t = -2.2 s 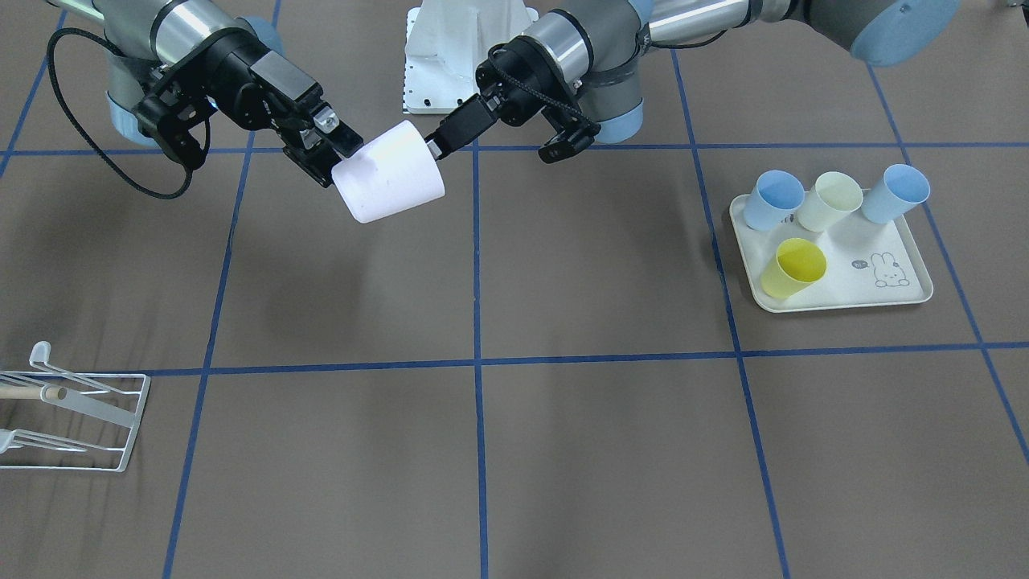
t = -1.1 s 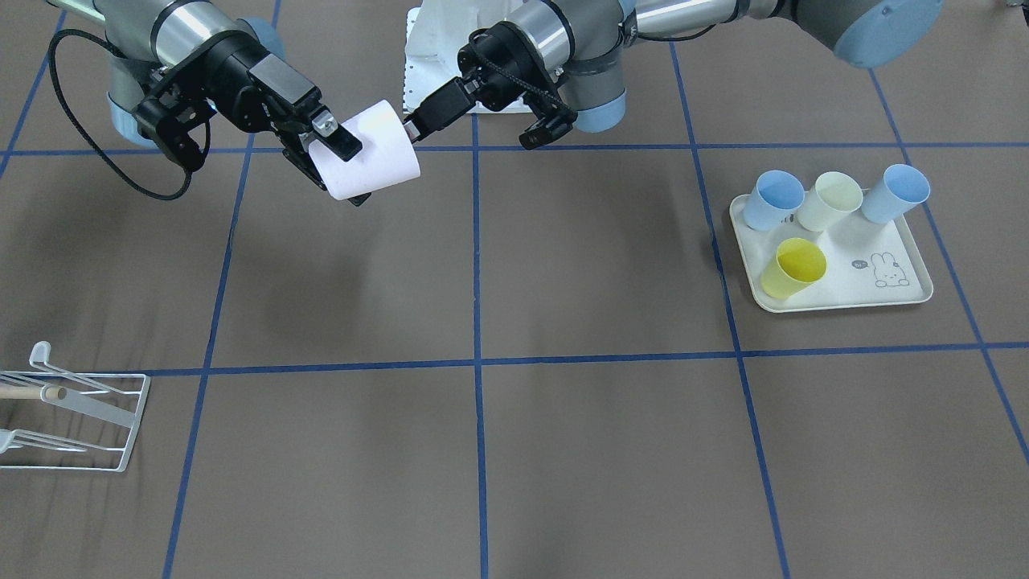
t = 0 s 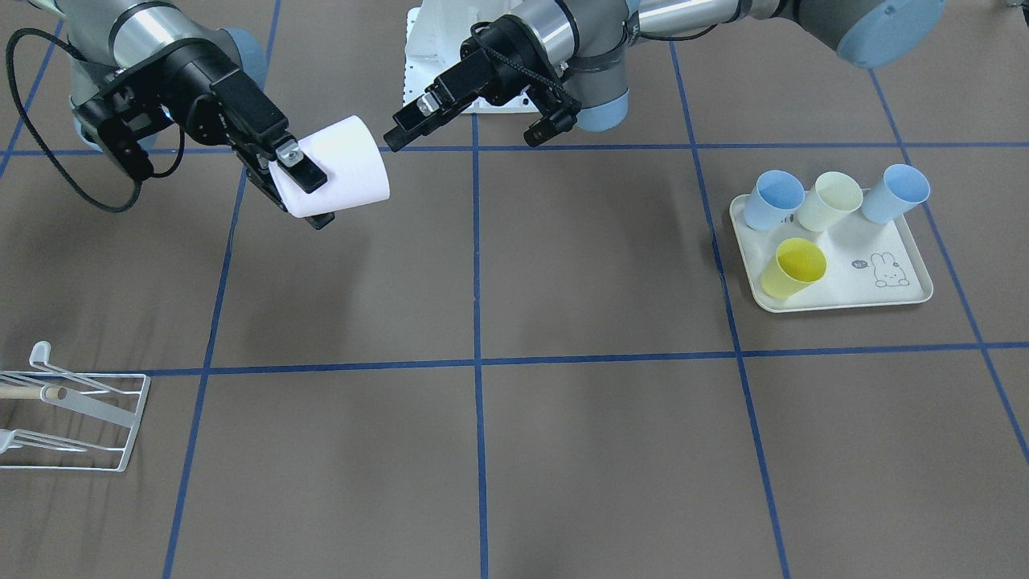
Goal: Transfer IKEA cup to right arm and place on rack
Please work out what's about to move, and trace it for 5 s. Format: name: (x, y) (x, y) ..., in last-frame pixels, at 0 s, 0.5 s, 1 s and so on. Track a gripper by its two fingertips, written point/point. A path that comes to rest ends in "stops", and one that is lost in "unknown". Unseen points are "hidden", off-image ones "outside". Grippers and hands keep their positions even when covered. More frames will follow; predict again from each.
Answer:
pale pink cup: (331, 167) (198, 247) (64, 327) (24, 341) (14, 334) (3, 327) (1, 331) (2, 339) (3, 346) stops
robot's left gripper: (390, 148)/(400, 128) (400, 155)/(405, 127) (418, 165)/(419, 137) (422, 168)/(423, 141) (423, 168)/(424, 142) (432, 173)/(433, 148) stops
robot's right gripper: (323, 187)/(330, 221) (232, 282)/(226, 306) (35, 355)/outside outside outside outside outside outside outside outside outside

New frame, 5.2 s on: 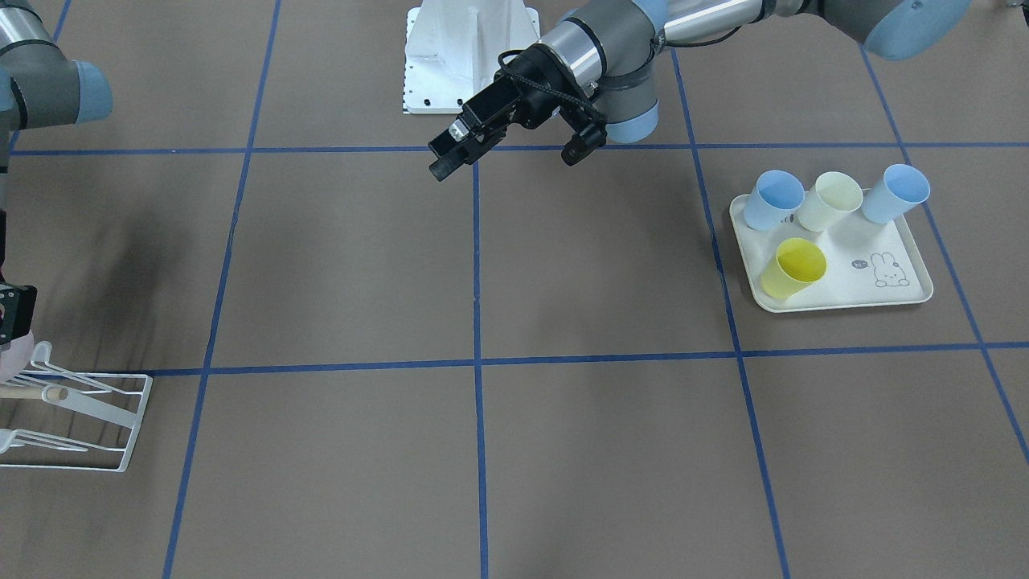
robot's left gripper: (435, 178)/(435, 156) (436, 179)/(436, 157) (438, 180)/(438, 159) (437, 179)/(437, 157) (437, 178)/(437, 157) (437, 178)/(437, 157) (436, 174)/(436, 151) (500, 154)/(501, 121) (620, 192)/(609, 161) (782, 219)/(755, 194) (835, 216)/(796, 196)
robot's right gripper: outside (4, 376)/outside (1, 375)/outside outside outside outside outside outside (29, 272)/outside (141, 240)/(82, 255) (242, 211)/(198, 229)

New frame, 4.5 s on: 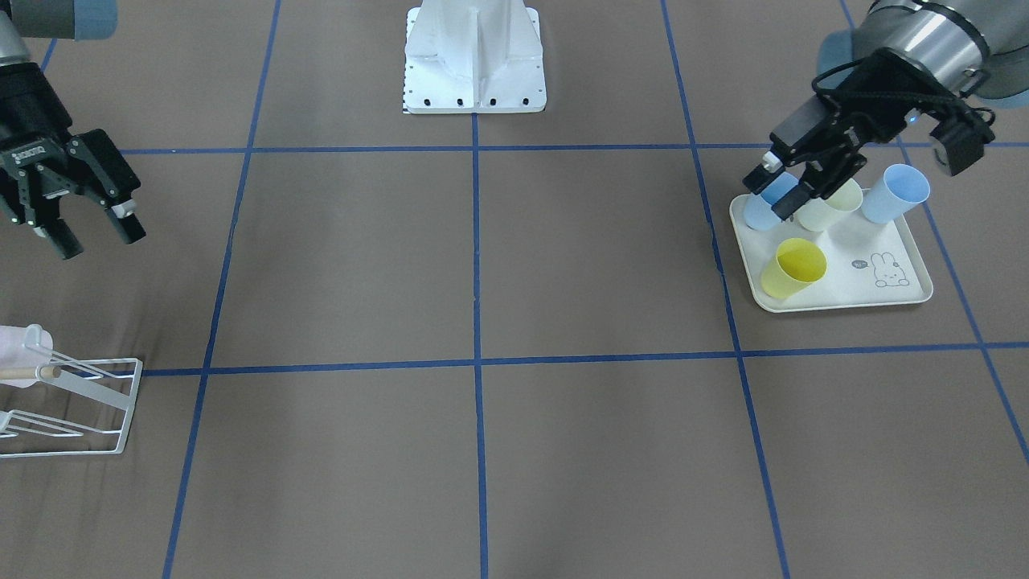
yellow cup: (793, 269) (793, 269) (793, 269) (793, 269) (793, 269) (793, 269) (793, 269) (792, 266) (783, 266) (730, 281) (678, 295)
robot's left gripper: (777, 220)/(751, 194) (834, 216)/(796, 195) (838, 234)/(787, 222) (853, 256)/(798, 243) (856, 269)/(801, 255) (853, 283)/(798, 271) (844, 286)/(801, 276) (823, 284)/(809, 281) (821, 272)/(820, 272) (831, 284)/(829, 284) (731, 305)/(730, 305)
robot's right gripper: (136, 242)/(77, 256) (239, 211)/(194, 230) (297, 210)/(256, 227) (306, 222)/(268, 240) (307, 222)/(269, 240) (307, 220)/(269, 239) (305, 221)/(266, 239) (302, 221)/(264, 239) (302, 218)/(264, 237) (308, 206)/(270, 228) (305, 205)/(273, 228)

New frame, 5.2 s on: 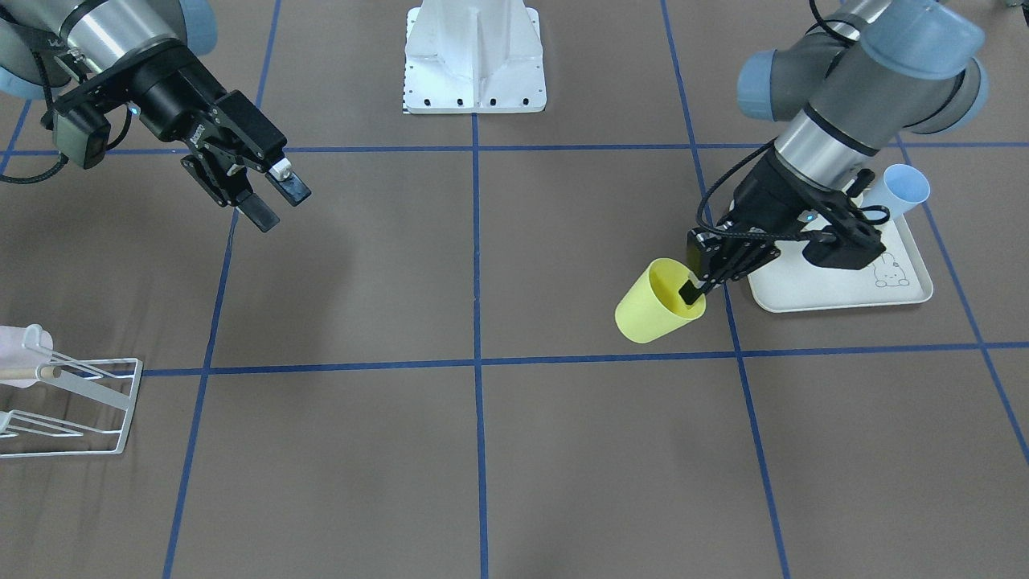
yellow cup: (659, 301) (634, 303) (597, 292) (533, 254) (487, 228) (475, 221) (463, 211) (451, 201) (439, 187) (426, 174) (413, 175)
robot's left gripper: (690, 304)/(689, 304) (642, 313)/(641, 313) (620, 291)/(620, 291) (531, 243)/(532, 243) (491, 229)/(492, 228) (485, 225)/(486, 225) (474, 215)/(475, 215) (462, 204)/(463, 203) (453, 192)/(454, 192) (438, 177)/(438, 177) (431, 169)/(432, 169)
robot's right gripper: (305, 202)/(276, 227) (355, 182)/(335, 215) (410, 155)/(396, 194) (425, 161)/(411, 199) (428, 163)/(415, 201) (428, 166)/(415, 203) (428, 169)/(414, 206) stops

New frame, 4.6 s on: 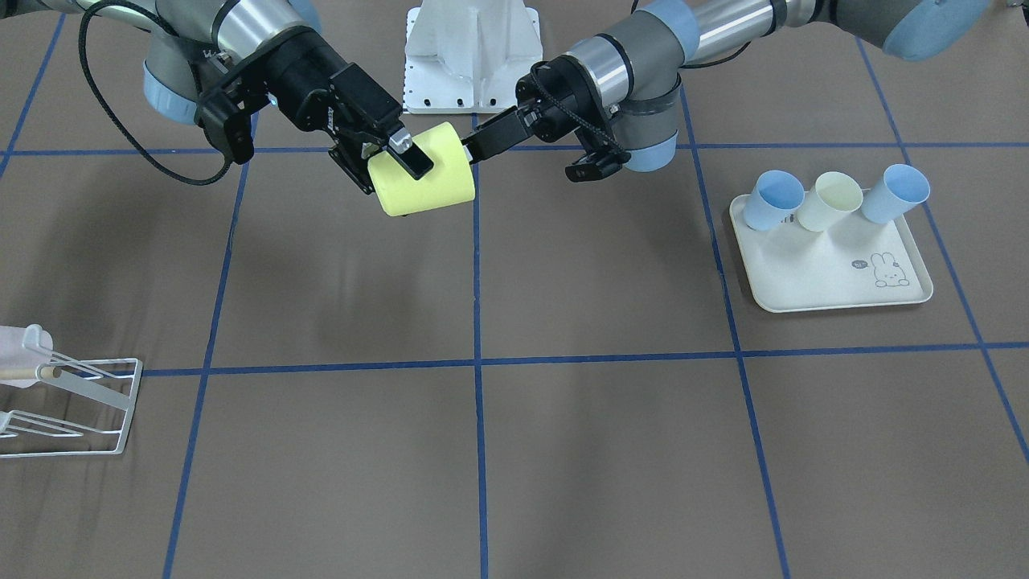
yellow cup: (423, 170) (410, 176) (398, 182) (364, 198) (248, 255) (131, 312) (54, 342) (36, 332) (18, 323) (29, 331) (43, 342)
robot's left gripper: (435, 175)/(435, 174) (431, 167)/(435, 166) (436, 163)/(453, 155) (440, 164)/(458, 151) (449, 183)/(457, 158) (464, 226)/(452, 199) stops
robot's right gripper: (427, 175)/(413, 210) (430, 184)/(420, 211) (425, 185)/(417, 210) (361, 223)/(357, 248) (245, 322)/(222, 335) (125, 378)/(72, 374) (47, 360)/outside (12, 340)/outside (11, 344)/outside (20, 353)/outside (53, 352)/outside

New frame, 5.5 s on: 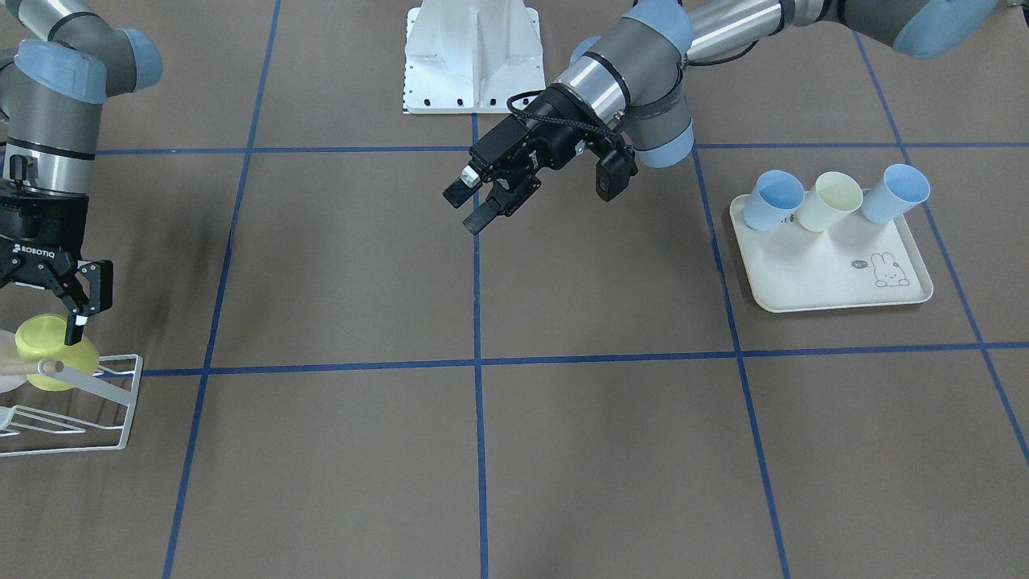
robot's left gripper: (468, 232)/(450, 205) (469, 232)/(450, 204) (558, 252)/(528, 223) (774, 255)/(729, 226) (918, 229)/(865, 202) (966, 212)/(909, 191) (985, 199)/(927, 181) (977, 200)/(922, 181) (954, 203)/(902, 184) (940, 208)/(908, 196) (924, 205)/(922, 204)
robot's right gripper: (67, 345)/outside (88, 321)/(5, 311) (138, 278)/(57, 279) (242, 221)/(177, 239) (338, 178)/(287, 203) (369, 181)/(321, 204) (374, 184)/(326, 205) (374, 186)/(326, 207) (372, 190)/(324, 210) (372, 196)/(325, 217) (372, 198)/(326, 221)

